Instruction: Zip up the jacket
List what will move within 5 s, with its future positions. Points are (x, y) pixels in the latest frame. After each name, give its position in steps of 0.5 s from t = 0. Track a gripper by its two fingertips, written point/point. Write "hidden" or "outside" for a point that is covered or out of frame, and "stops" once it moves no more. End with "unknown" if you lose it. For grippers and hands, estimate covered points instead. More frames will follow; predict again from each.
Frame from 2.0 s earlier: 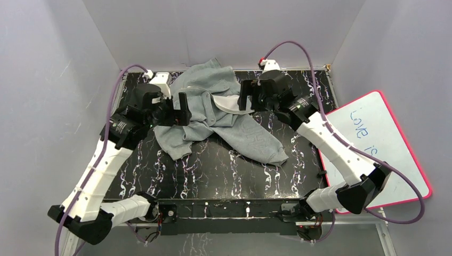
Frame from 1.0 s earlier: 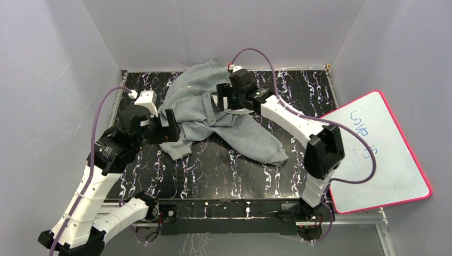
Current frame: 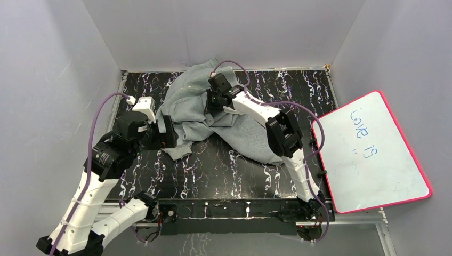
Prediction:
grey zip jacket with white lining: (217, 116) (218, 116) (221, 118) (226, 129) stops
robot's left gripper: (153, 136)/(177, 135) (155, 135)/(179, 134) (158, 133)/(182, 132) (163, 132)/(186, 131) (161, 132)/(185, 132) (161, 135)/(184, 135) (160, 138)/(183, 138) (158, 140)/(182, 141) (159, 142)/(183, 143) (170, 142)/(192, 143) (190, 143)/(209, 142)
robot's right gripper: (206, 113)/(206, 113) (214, 112)/(214, 112) (237, 133)/(237, 133) (257, 148)/(264, 146) (236, 133)/(247, 131) (210, 135)/(229, 136) (208, 126)/(227, 132) (216, 119)/(232, 129) (226, 129)/(226, 129) (245, 124)/(245, 124) (269, 144)/(269, 144)

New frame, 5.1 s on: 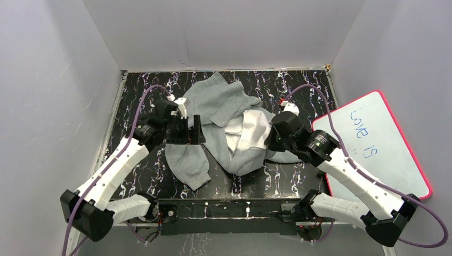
grey zip jacket with white lining: (227, 130) (230, 135) (231, 136) (231, 136) (231, 136) (230, 138) (229, 146) (225, 151) (218, 143) (216, 113) (219, 110)
robot's left gripper: (185, 140)/(206, 141) (205, 146)/(224, 145) (210, 124)/(230, 124) (210, 126)/(227, 123) (215, 122)/(216, 122) (198, 115)/(199, 114) (184, 152)/(185, 151) (183, 181)/(184, 180) (188, 160)/(189, 159) (183, 80)/(184, 79) (199, 116)/(200, 115)
robot's right gripper: (266, 142)/(266, 142) (277, 158)/(277, 158) (276, 164)/(276, 164) (273, 166)/(273, 166) (273, 166)/(273, 166) (270, 159)/(270, 159) (265, 149)/(265, 149) (251, 150)/(251, 150) (240, 135)/(240, 135) (257, 93)/(257, 93) (259, 110)/(259, 110)

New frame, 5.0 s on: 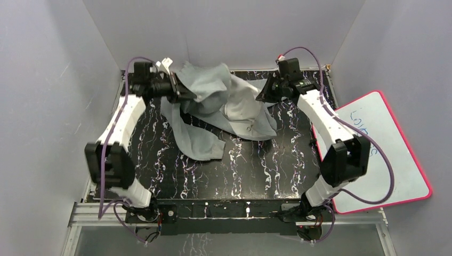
grey zip jacket with white lining: (219, 110) (226, 131) (226, 132) (226, 132) (226, 132) (226, 132) (226, 132) (226, 131) (225, 130) (222, 129) (214, 122)
robot's left gripper: (196, 97)/(196, 96) (194, 152)/(195, 151) (183, 153)/(194, 147) (193, 167)/(207, 162) (219, 180)/(238, 183) (223, 178)/(240, 180) (229, 176)/(230, 176) (218, 164)/(219, 164) (198, 154)/(199, 154) (178, 101)/(179, 100) (154, 49)/(155, 47)
robot's right gripper: (258, 99)/(258, 99) (261, 140)/(261, 140) (257, 145)/(263, 147) (260, 142)/(273, 144) (263, 144)/(277, 146) (264, 147)/(278, 149) (264, 149)/(278, 151) (264, 150)/(279, 152) (260, 153)/(277, 153) (262, 129)/(262, 129) (259, 87)/(259, 87)

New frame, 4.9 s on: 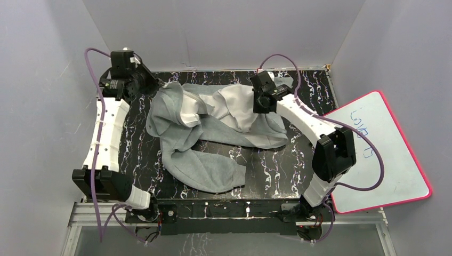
grey zip jacket with white lining: (216, 127) (208, 103) (207, 100) (214, 115) (220, 123) (221, 128) (221, 132) (221, 132) (221, 132) (217, 128) (211, 120)
robot's left gripper: (163, 83)/(164, 83) (143, 19)/(143, 18) (148, 27)/(147, 25) (193, 122)/(193, 121) (194, 156)/(195, 155) (203, 176)/(205, 176) (212, 176)/(225, 173) (204, 157)/(223, 156) (192, 173)/(210, 173) (194, 170)/(212, 170) (173, 155)/(192, 150)
robot's right gripper: (259, 111)/(259, 111) (267, 63)/(267, 63) (268, 67)/(268, 67) (260, 111)/(260, 111) (249, 140)/(249, 140) (242, 166)/(242, 166) (237, 166)/(240, 166) (242, 157)/(251, 156) (248, 174)/(257, 172) (245, 175)/(254, 173) (234, 159)/(246, 158)

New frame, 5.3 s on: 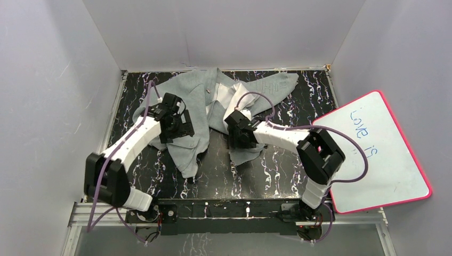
robot's left gripper: (172, 141)/(191, 135) (184, 161)/(198, 158) (189, 165)/(191, 164) (197, 168)/(198, 168) (203, 168)/(208, 168) (189, 165)/(201, 165) (190, 171)/(201, 172) (190, 175)/(201, 177) (191, 176)/(201, 178) (196, 179)/(199, 179) (197, 178)/(198, 178)
robot's right gripper: (234, 147)/(247, 146) (237, 149)/(251, 149) (239, 151)/(252, 151) (239, 152)/(253, 153) (240, 153)/(254, 153) (240, 153)/(254, 153) (240, 153)/(254, 154) (240, 154)/(254, 155) (241, 155)/(255, 155) stops

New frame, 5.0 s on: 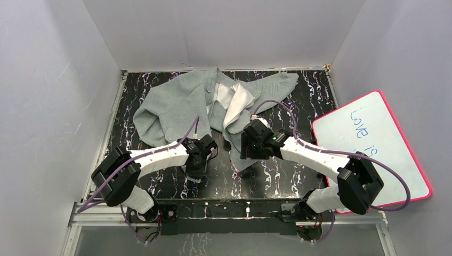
robot's left gripper: (197, 178)/(198, 178) (196, 171)/(198, 171) (192, 163)/(193, 163) (190, 162)/(192, 162) (190, 162)/(192, 162) (190, 162)/(191, 162) (190, 161)/(192, 161) (195, 158)/(196, 157) (202, 147)/(203, 147) (210, 137)/(211, 136) (211, 137)/(211, 137)
robot's right gripper: (242, 157)/(255, 157) (239, 166)/(252, 163) (240, 165)/(251, 159) (239, 168)/(249, 162) (237, 168)/(247, 163) (239, 166)/(239, 166) (238, 166)/(238, 166) (232, 154)/(232, 154) (230, 146)/(230, 146) (224, 145)/(224, 145) (226, 144)/(226, 144)

